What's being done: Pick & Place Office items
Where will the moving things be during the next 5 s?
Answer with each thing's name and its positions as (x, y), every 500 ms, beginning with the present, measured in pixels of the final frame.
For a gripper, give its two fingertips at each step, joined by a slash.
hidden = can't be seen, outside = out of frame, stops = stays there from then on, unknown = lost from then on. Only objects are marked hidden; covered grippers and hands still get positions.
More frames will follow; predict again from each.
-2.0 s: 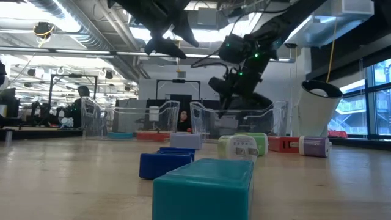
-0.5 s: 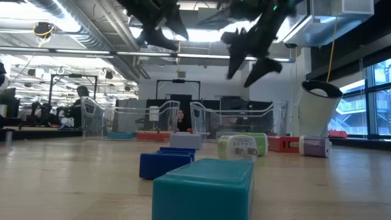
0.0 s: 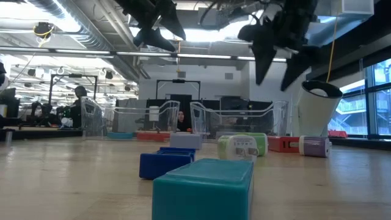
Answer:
red charger: (284, 144) (284, 144) (284, 144) (283, 144) (267, 111) (243, 40) (243, 11) (244, 42) (242, 95) (246, 117) (247, 119)
robot's right gripper: (259, 86)/(282, 92) (264, 128)/(294, 136) (262, 147)/(291, 153) (263, 142)/(280, 145) (249, 115)/(266, 121) (230, 26)/(242, 37) outside/(238, 4) (233, 36)/(244, 42) (229, 96)/(242, 98) (234, 115)/(246, 114) (236, 118)/(248, 117)

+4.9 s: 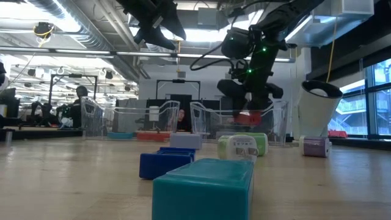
red charger: (247, 118) (249, 122) (247, 136) hidden hidden hidden hidden hidden hidden hidden hidden
robot's left gripper: (175, 49)/(186, 39) (176, 49)/(187, 39) (176, 49)/(187, 39) (176, 49)/(187, 39) (172, 53)/(183, 43) (171, 54)/(182, 44) stops
robot's right gripper: (236, 117)/(248, 116) (236, 121)/(248, 120) (233, 122)/(248, 122) (232, 106)/(247, 111) (297, 81)/(307, 85) (390, 92)/outside outside outside outside outside outside

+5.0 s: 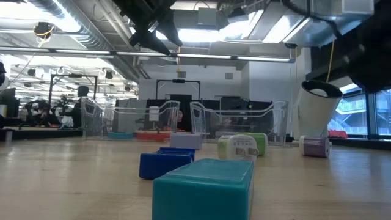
lavender charger: hidden (307, 65) (251, 28) (238, 14) (238, 15) (234, 50) (231, 82) (229, 107) (229, 118) (229, 127) (229, 127)
robot's right gripper: outside (282, 57)/(298, 76) (242, 21)/(249, 39) (232, 5)/(235, 24) (232, 5)/(235, 24) (225, 40)/(232, 53) (228, 85)/(238, 93) (223, 111)/(234, 114) (225, 122)/(237, 123) (222, 120)/(239, 122) (259, 81)/(272, 85)

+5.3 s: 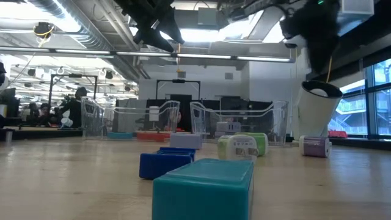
pink charger: hidden hidden hidden hidden hidden (378, 122) (316, 74) hidden hidden hidden hidden
robot's right gripper: (313, 68)/(318, 74) outside outside outside outside outside (301, 78)/(307, 83) outside/(253, 2) outside outside outside

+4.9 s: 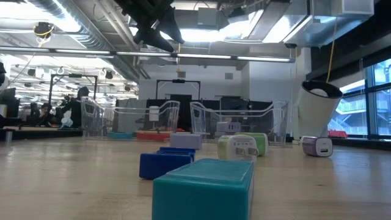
pink charger: hidden hidden hidden (239, 108) (247, 115) (254, 123) (259, 127) stops
clear plastic bin: (239, 123) (239, 123) (239, 123) (240, 123) (243, 124) (247, 124) stops
robot's right gripper: outside outside/(243, 7) (228, 71)/(238, 79) (229, 108)/(240, 114) (241, 117)/(252, 122) (240, 117)/(253, 122) (228, 93)/(241, 100) (217, 39)/(213, 53) (237, 55)/(219, 65) (262, 117)/(233, 120) (255, 141)/(230, 135)

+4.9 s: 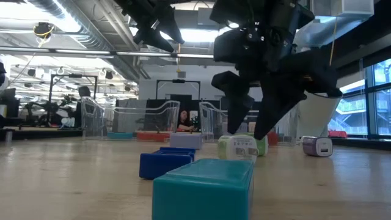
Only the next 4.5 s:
green and white charger: (250, 144) (250, 144) (241, 135) (199, 52) (192, 6) (214, 9) (229, 45) (241, 74) (252, 95) (262, 116)
robot's right gripper: (258, 138)/(232, 133) (259, 159)/(236, 151) (236, 153)/(231, 150) (183, 60)/(185, 67) outside outside (214, 33)/(219, 37) (240, 91)/(247, 93) (254, 108)/(262, 109) (257, 125)/(265, 124)

